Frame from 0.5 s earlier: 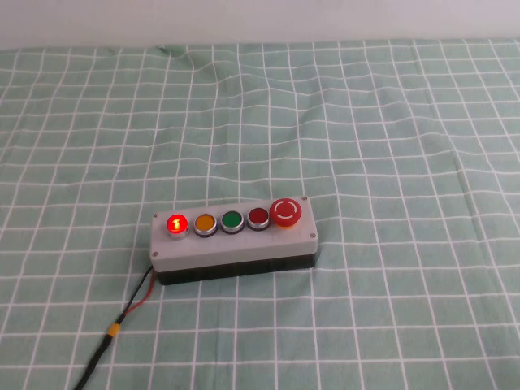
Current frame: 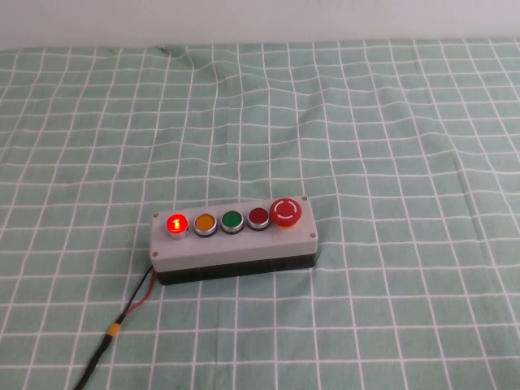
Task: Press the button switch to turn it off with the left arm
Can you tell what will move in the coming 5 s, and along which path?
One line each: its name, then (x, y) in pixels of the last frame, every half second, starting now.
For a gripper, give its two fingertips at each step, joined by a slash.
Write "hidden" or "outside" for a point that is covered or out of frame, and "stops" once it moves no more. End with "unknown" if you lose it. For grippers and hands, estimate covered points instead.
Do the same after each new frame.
robot's left gripper: outside outside outside outside outside outside (130, 169)/(130, 169) (176, 216)/(176, 216) (178, 226)/(178, 226) (163, 161)/(163, 161) outside

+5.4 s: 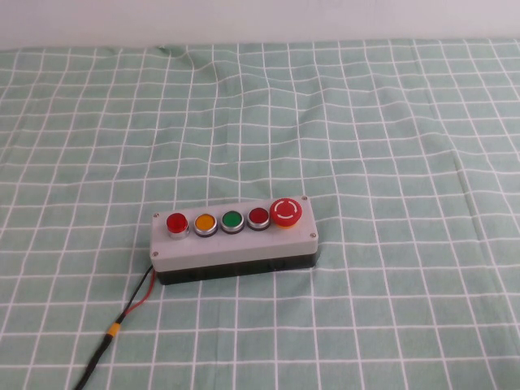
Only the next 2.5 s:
robot's left gripper: outside outside outside outside outside (0, 375)/(0, 375)

